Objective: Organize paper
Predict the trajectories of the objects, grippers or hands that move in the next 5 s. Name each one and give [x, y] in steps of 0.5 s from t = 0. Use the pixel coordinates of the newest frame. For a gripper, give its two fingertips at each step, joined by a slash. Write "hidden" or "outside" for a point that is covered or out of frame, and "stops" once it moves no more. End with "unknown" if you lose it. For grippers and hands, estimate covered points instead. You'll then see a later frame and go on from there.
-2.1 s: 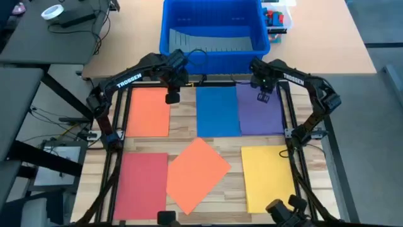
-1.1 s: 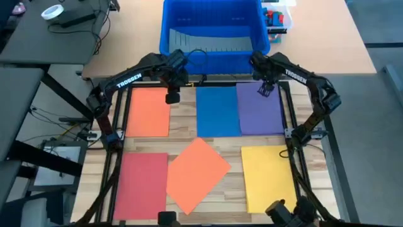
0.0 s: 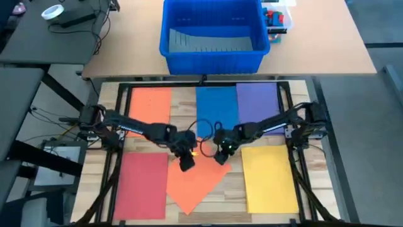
orange paper sheet: [194, 175] [194, 174] [196, 174] [198, 174] [199, 174] [201, 175] [201, 175] [199, 175] [197, 174] [196, 173] [195, 146]
left gripper: [196, 154]/[196, 153] [193, 159]/[193, 157] [195, 160]/[195, 158] [197, 160]/[197, 158] [197, 160]/[197, 158] [198, 160]/[198, 158] [198, 160]/[198, 158] [198, 160]/[198, 158] [198, 160]/[198, 158] [196, 160]/[196, 158] [177, 148]/[176, 144]
right gripper: [213, 156]/[213, 149] [211, 154]/[211, 147] [211, 152]/[212, 146] [212, 152]/[213, 146] [213, 153]/[213, 146] [214, 152]/[214, 146] [213, 154]/[213, 148] [211, 158]/[211, 152] [208, 157]/[209, 154] [209, 160]/[209, 158] [205, 131]/[205, 129]

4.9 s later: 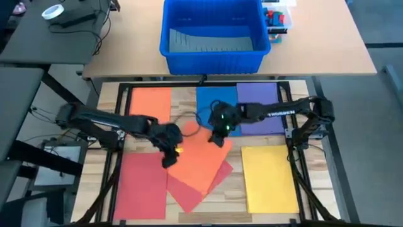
orange paper sheet: [198, 157] [186, 104] [163, 105] [157, 111] [167, 117] [175, 112] [176, 111] [175, 110] [173, 109] [166, 108] [160, 115]
left gripper: [183, 153]/[183, 149] [153, 128]/[152, 124] [142, 117]/[142, 113] [140, 117]/[140, 113] [152, 107]/[150, 101] [154, 103]/[150, 91] [157, 99]/[155, 94] [158, 99]/[157, 98] [161, 102]/[160, 100] [160, 99]/[159, 97] [158, 95]/[157, 93]
right gripper: [208, 141]/[208, 139] [193, 91]/[193, 89] [168, 94]/[168, 92] [166, 103]/[166, 102] [175, 105]/[175, 103] [179, 100]/[179, 98] [178, 101]/[178, 99] [179, 99]/[179, 97] [179, 94]/[179, 92] [185, 85]/[184, 82] [192, 80]/[192, 74]

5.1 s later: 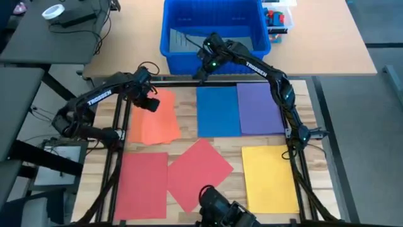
orange paper sheet: [159, 116] [155, 119] [151, 116] [154, 118] [157, 120] [159, 120] [157, 120] [154, 120] [152, 119] stops
left gripper: [157, 94]/[157, 92] [157, 96]/[157, 94] [154, 92]/[153, 90] [154, 91]/[153, 89] [153, 92]/[152, 90] [151, 93]/[150, 91] [147, 94]/[146, 92] [147, 94]/[146, 92] [147, 93]/[147, 91] [161, 102]/[160, 101] [174, 112]/[174, 110]
right gripper: [193, 79]/[194, 72] [193, 81]/[193, 74] [193, 83]/[193, 77] [192, 87]/[192, 82] [189, 107]/[189, 103] [186, 121]/[186, 119] [182, 125]/[182, 123] [176, 121]/[176, 119] [172, 112]/[172, 110] [197, 82]/[197, 80] [222, 51]/[222, 49]

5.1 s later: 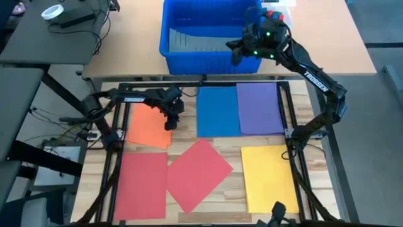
left gripper: [176, 113]/[176, 112] [176, 112]/[176, 110] [174, 109]/[174, 107] [176, 117]/[176, 115] [174, 118]/[174, 116] [172, 118]/[173, 116] [169, 112]/[169, 110] [168, 106]/[169, 104] [168, 101]/[168, 99] [171, 105]/[171, 103] [177, 127]/[177, 125]
right gripper: [227, 45]/[227, 43] [227, 50]/[227, 48] [227, 51]/[227, 49] [226, 52]/[226, 50] [227, 55]/[227, 53] [229, 59]/[229, 57] [230, 59]/[230, 57] [230, 59]/[230, 57] [231, 60]/[231, 58] [225, 73]/[225, 71] [212, 111]/[212, 108]

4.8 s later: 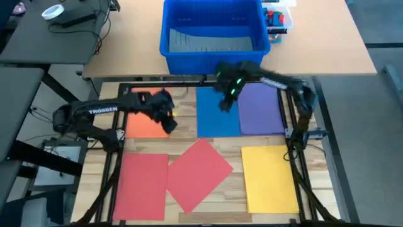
red paper sheet: [195, 175] [195, 175] [199, 175] [200, 177] [200, 177] [201, 176] stops
left gripper: [176, 115]/[176, 113] [178, 146]/[178, 143] [186, 156]/[186, 154] [191, 162]/[191, 160] [191, 162]/[191, 160] [192, 162]/[192, 160] [193, 161]/[193, 159] [193, 160]/[193, 158] [193, 160]/[193, 158] [193, 160]/[193, 158] [195, 156]/[195, 154]
right gripper: [216, 92]/[216, 89] [206, 139]/[206, 137] [206, 149]/[206, 146] [206, 158]/[206, 154] [208, 156]/[208, 152] [209, 151]/[210, 147] [205, 145]/[206, 141] [203, 145]/[203, 141] [203, 147]/[203, 143] [205, 154]/[205, 150] [210, 156]/[210, 152]

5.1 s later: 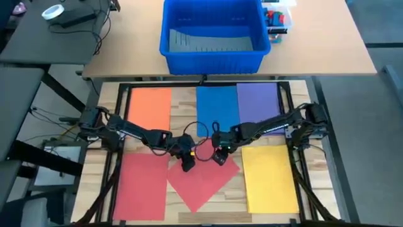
left gripper: [195, 154]/[195, 153] [200, 149]/[200, 147] stops
right gripper: [212, 156]/[212, 152] [208, 142]/[208, 138] [208, 150]/[208, 146] [207, 158]/[208, 154] [206, 162]/[207, 158] [205, 153]/[206, 149] [204, 143]/[205, 139] [205, 150]/[205, 146] [208, 160]/[209, 156] [210, 168]/[210, 165] [208, 168]/[208, 166]

